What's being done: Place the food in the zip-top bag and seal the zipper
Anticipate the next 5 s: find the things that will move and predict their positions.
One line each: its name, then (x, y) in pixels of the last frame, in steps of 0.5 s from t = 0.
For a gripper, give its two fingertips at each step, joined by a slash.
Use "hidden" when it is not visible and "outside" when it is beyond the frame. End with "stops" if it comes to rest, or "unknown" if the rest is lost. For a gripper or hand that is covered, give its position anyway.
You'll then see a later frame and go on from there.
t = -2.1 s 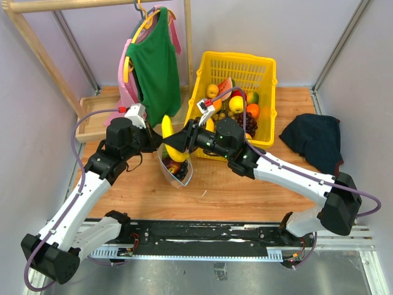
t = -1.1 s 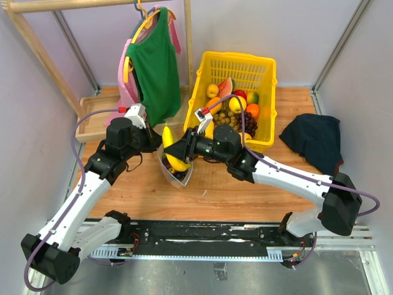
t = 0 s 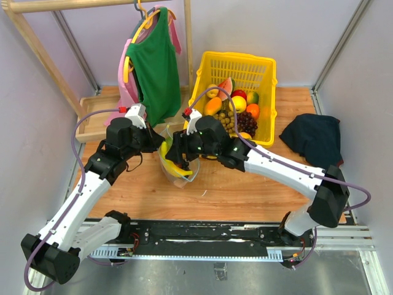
robot's right gripper: (166, 156)/(178, 151) (167, 156)/(175, 152) (164, 153)/(171, 150) (161, 150)/(172, 145) (171, 146)/(182, 139) (191, 155)/(199, 151) (195, 149)/(195, 149) (197, 143)/(197, 143) (198, 146)/(204, 141) (223, 128)/(234, 121) (230, 143)/(238, 138)

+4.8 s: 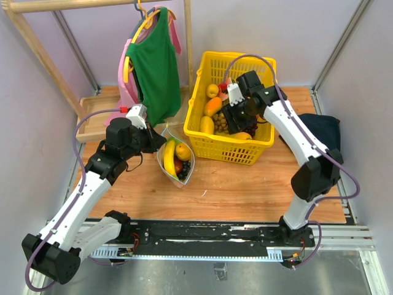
purple sweet potato: hidden hidden hidden hidden hidden hidden hidden (239, 132) (237, 124) (228, 119) (197, 134)
robot's right gripper: (230, 133)/(239, 127) (232, 147)/(240, 142) (234, 156)/(242, 151) (231, 158)/(240, 151) (232, 159)/(242, 151) (233, 159)/(244, 152) (233, 153)/(240, 149) (229, 135)/(237, 132) (229, 111)/(238, 109) (218, 110)/(227, 108) (186, 128)/(195, 125)

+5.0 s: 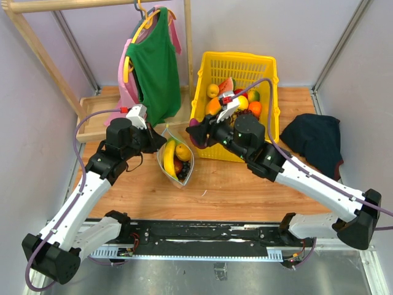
yellow banana: (170, 159) (169, 159) (169, 159) (168, 159) (168, 159) (169, 160) (170, 161) (173, 161) (189, 164) (208, 168) (210, 169)
purple sweet potato: (198, 133) (184, 147) (178, 161) (180, 167) (179, 166) hidden hidden hidden hidden (219, 159) (221, 160)
clear zip-top bag: (176, 158) (176, 158) (176, 158) (176, 158) (176, 158) (176, 158) (177, 159) (178, 159) (192, 162) (208, 166) (210, 166)
robot's left gripper: (166, 139)/(166, 139) (166, 139)/(166, 139) (166, 139)/(166, 139) (166, 139)/(166, 139) (166, 139)/(166, 139) (167, 139)/(167, 139) (167, 139)/(167, 139) (166, 141)/(166, 141) (163, 138)/(167, 137) (162, 133)/(171, 135) (172, 147)/(181, 159)
robot's right gripper: (188, 127)/(196, 124) (170, 139)/(177, 135) (167, 152)/(177, 148) (170, 155)/(183, 149) (173, 162)/(190, 151) (178, 183)/(195, 168) (178, 182)/(190, 172) (188, 172)/(188, 172) (209, 164)/(209, 164) (238, 158)/(238, 158) (240, 159)/(240, 159)

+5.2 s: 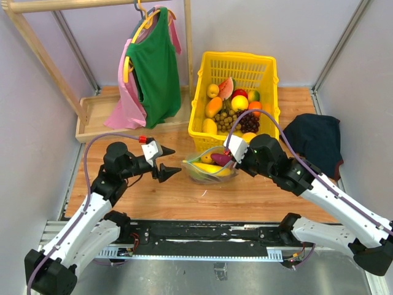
yellow banana: (211, 169) (211, 169) (211, 169) (207, 168) (198, 167) (190, 168) stops
purple sweet potato: (222, 160) (222, 160) (225, 162) (223, 163) (214, 161) (208, 163) stops
clear zip-top bag: (211, 166) (211, 166) (211, 169) (209, 170) (202, 167) (197, 167) stops
robot's left gripper: (175, 153)/(181, 169) (188, 163)/(189, 174) (186, 163)/(186, 163) (183, 161)/(183, 161) (177, 156)/(177, 156) stops
robot's right gripper: (240, 160)/(240, 159) (239, 160)/(239, 160) (243, 160)/(243, 159) (243, 161)/(243, 160) (240, 160)/(241, 158) (220, 159)/(226, 148) (188, 154)/(190, 143) (175, 158)/(175, 150) (171, 157)/(171, 152) (172, 155)/(172, 154) (177, 153)/(177, 152)

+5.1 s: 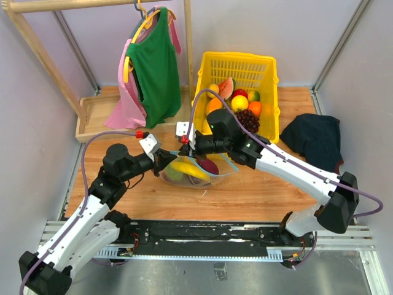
yellow banana: (189, 169) (190, 168) (190, 170) (190, 171) (190, 170) (191, 167) (191, 165) (191, 163) (190, 161) stops
purple sweet potato: (208, 165) (208, 163) (208, 164) (208, 165) (209, 164) (209, 163) (209, 161) (208, 159) stops
robot's left gripper: (177, 155)/(177, 155) (177, 155)/(178, 157) (180, 156)/(182, 160) (182, 160)/(182, 160) (181, 157)/(181, 157) (178, 154)/(178, 154) (174, 150)/(174, 150) (170, 147)/(170, 147) stops
robot's right gripper: (179, 152)/(179, 151) (184, 153)/(184, 151) (183, 157)/(183, 155) (183, 158)/(184, 156) (189, 156)/(189, 154) (197, 154)/(197, 153) (204, 155)/(204, 154) (213, 157)/(213, 156) (227, 156)/(228, 155) (233, 152)/(234, 151) (234, 154)/(235, 153)

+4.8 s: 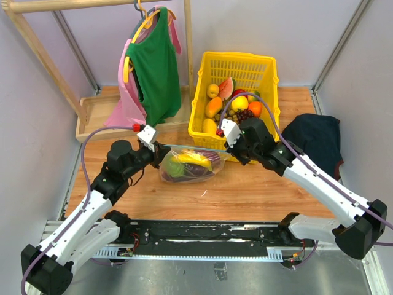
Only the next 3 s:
yellow banana: (192, 160) (192, 160) (201, 162) (206, 169) (212, 158) (215, 159) (215, 159)
purple sweet potato: (208, 157) (209, 157) (217, 158) (223, 164) (228, 159) (231, 162) (231, 162)
clear zip-top bag: (192, 163) (192, 163) (203, 164) (208, 174) (211, 166) (214, 168) (214, 168)
robot's left gripper: (169, 147)/(169, 147) (169, 147)/(169, 147) (174, 151)/(174, 151) (181, 158)/(181, 158) (172, 149)/(176, 152) (161, 141)/(175, 150) (132, 133)/(153, 137)
robot's right gripper: (234, 153)/(234, 152) (234, 154)/(234, 153) (240, 151)/(240, 150) (243, 155)/(244, 154) (248, 150)/(249, 149) (249, 151)/(264, 140) (277, 148)/(305, 144)

